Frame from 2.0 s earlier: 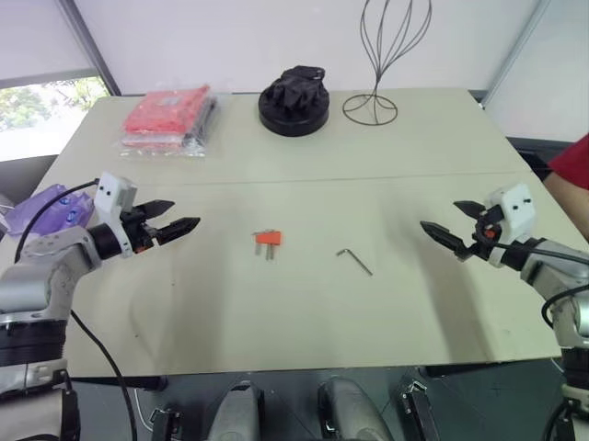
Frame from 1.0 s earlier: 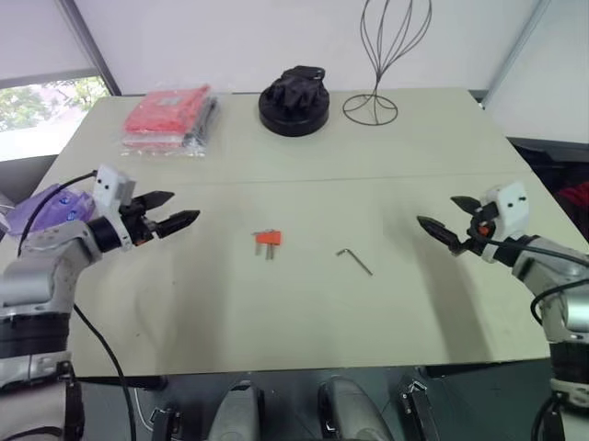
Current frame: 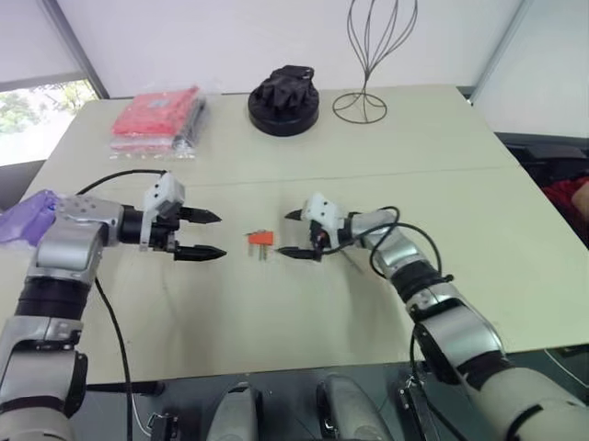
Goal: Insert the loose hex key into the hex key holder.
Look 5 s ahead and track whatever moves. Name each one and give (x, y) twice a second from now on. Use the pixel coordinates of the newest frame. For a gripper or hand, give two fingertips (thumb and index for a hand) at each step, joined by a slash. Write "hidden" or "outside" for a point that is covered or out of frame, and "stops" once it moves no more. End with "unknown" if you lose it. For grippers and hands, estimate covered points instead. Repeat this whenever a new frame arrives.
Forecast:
orange hex key holder: (260, 241) (254, 241) (252, 238) (289, 199) (313, 172) (316, 163) (313, 159) (311, 156) (312, 158) (298, 182) (277, 201)
left gripper: (222, 220)/(227, 253) (219, 226)/(230, 258) (221, 225)/(236, 255) (239, 201)/(256, 227) (269, 180)/(288, 200) (298, 160)/(318, 175) (302, 151)/(320, 163) (311, 146)/(320, 152) (311, 148)/(320, 153) (301, 174)/(307, 179) (281, 193)/(286, 199)
right gripper: (284, 217)/(275, 251) (267, 225)/(261, 252) (261, 227)/(259, 242) (294, 186)/(300, 201) (316, 158)/(325, 175) (322, 146)/(329, 166) (320, 143)/(325, 164) (318, 141)/(323, 163) (318, 142)/(323, 164) (353, 142)/(358, 188) (364, 198)/(352, 235)

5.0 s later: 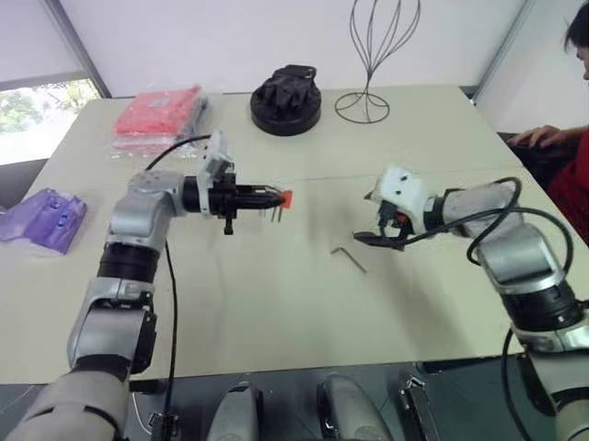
orange hex key holder: (277, 201) (274, 205) (271, 203) (278, 187) (309, 164) (315, 153) (313, 153) (315, 157) (315, 155) (315, 157) (323, 165)
silver L-shaped hex key: (350, 258) (352, 258) (355, 229) (348, 108) (323, 98) (330, 93) (336, 95) (334, 98) (334, 103) (335, 110) (335, 118)
left gripper: (281, 193)/(286, 199) (277, 197)/(283, 203) (275, 196)/(281, 202) (281, 180)/(287, 185) (312, 154)/(320, 159) (317, 142)/(325, 148) (315, 144)/(323, 150) (317, 147)/(325, 153) (317, 144)/(326, 150) (317, 147)/(325, 153) (324, 155)/(333, 162)
right gripper: (364, 198)/(352, 235) (352, 228)/(346, 245) (348, 216)/(346, 221) (348, 87)/(344, 91) (325, 79)/(320, 81) (331, 74)/(327, 76) (337, 75)/(332, 77) (336, 78)/(332, 80) (337, 82)/(332, 84) (341, 86)/(336, 88) (335, 95)/(329, 98)
hand on the left: (540, 145)/(529, 146) outside outside outside outside (503, 119)/(489, 107) (525, 140)/(510, 134) (537, 184)/(526, 180) outside outside outside
hand on the right: outside outside outside outside outside outside (547, 191)/(558, 209) (560, 208)/(571, 226) outside outside outside

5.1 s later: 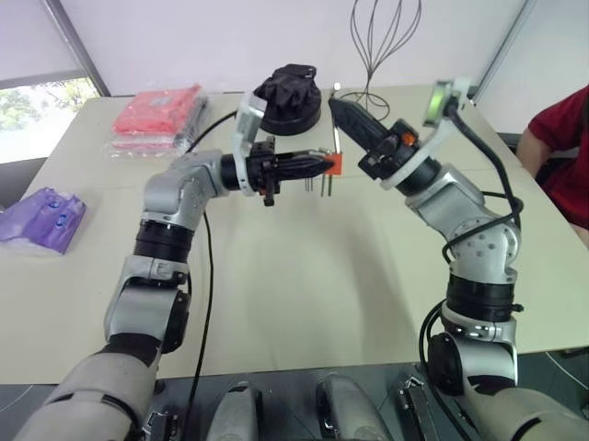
orange hex key holder: (325, 167) (309, 145) (319, 178) (319, 161) (316, 163) (316, 163) (317, 163) (315, 166) (312, 170) (313, 167) (294, 203)
silver L-shaped hex key: (335, 119) (327, 130) (330, 99) (327, 109) (333, 105) (331, 107) (332, 110) (331, 126) (326, 150) (329, 159) (306, 206)
left gripper: (326, 157)/(335, 164) (312, 134)/(321, 139) (320, 167)/(329, 173) (320, 150)/(329, 155) (317, 152)/(326, 158) (317, 152)/(326, 157) (318, 152)/(327, 157) (317, 155)/(326, 161) (315, 160)/(323, 166) (316, 157)/(324, 164) (294, 195)/(302, 199)
right gripper: (333, 97)/(328, 100) (326, 108)/(320, 111) (330, 77)/(325, 80) (328, 87)/(323, 90) (334, 84)/(329, 87) (333, 86)/(328, 89) (334, 88)/(329, 91) (333, 101)/(328, 105) (327, 120)/(321, 126) (328, 133)/(308, 144) (341, 204)/(326, 234)

